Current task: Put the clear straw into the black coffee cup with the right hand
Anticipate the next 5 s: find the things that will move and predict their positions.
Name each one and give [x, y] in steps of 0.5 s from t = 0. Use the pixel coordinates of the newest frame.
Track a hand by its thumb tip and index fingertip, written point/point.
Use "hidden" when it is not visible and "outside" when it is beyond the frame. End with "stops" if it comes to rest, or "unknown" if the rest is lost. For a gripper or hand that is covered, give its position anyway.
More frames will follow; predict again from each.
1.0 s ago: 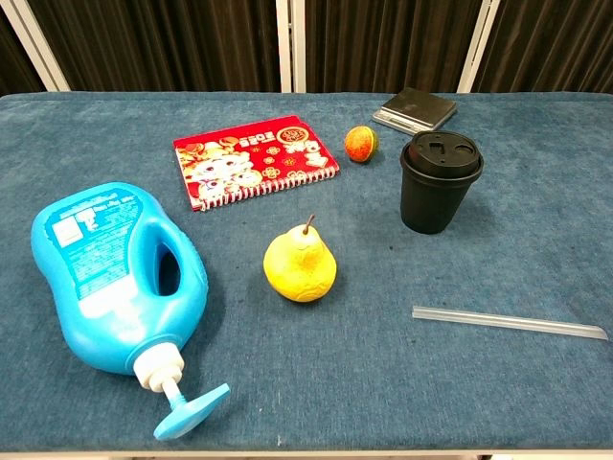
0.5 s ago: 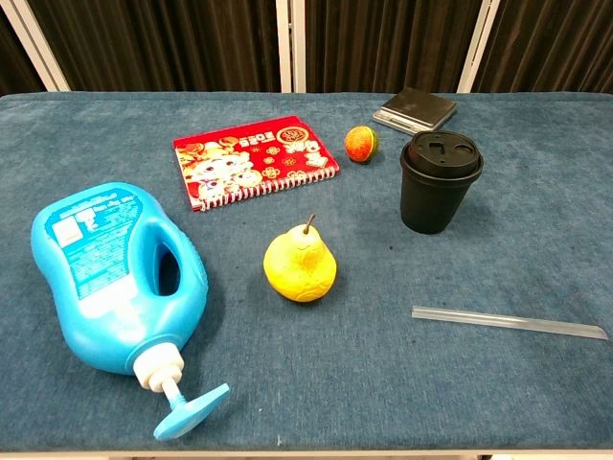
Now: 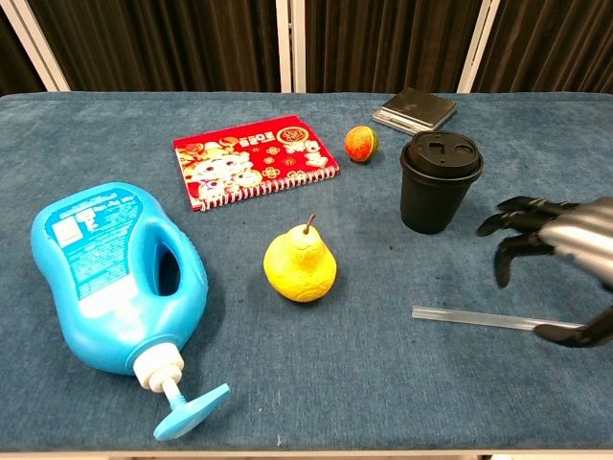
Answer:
clear plastic straw: [511, 322] [511, 322] [511, 323] [503, 288] [481, 152] [470, 38] [453, 52] [447, 68] [454, 84] [467, 116] [464, 152]
black and silver robot hand: [536, 331]/[502, 284] [503, 333]/[482, 302] [497, 333]/[484, 311] [491, 303]/[484, 285] [484, 162]/[482, 142] [458, 35]/[471, 24] [444, 55]/[460, 45] [439, 73]/[455, 64] [446, 87]/[460, 78] [467, 100]/[473, 89] [495, 87]/[501, 73]

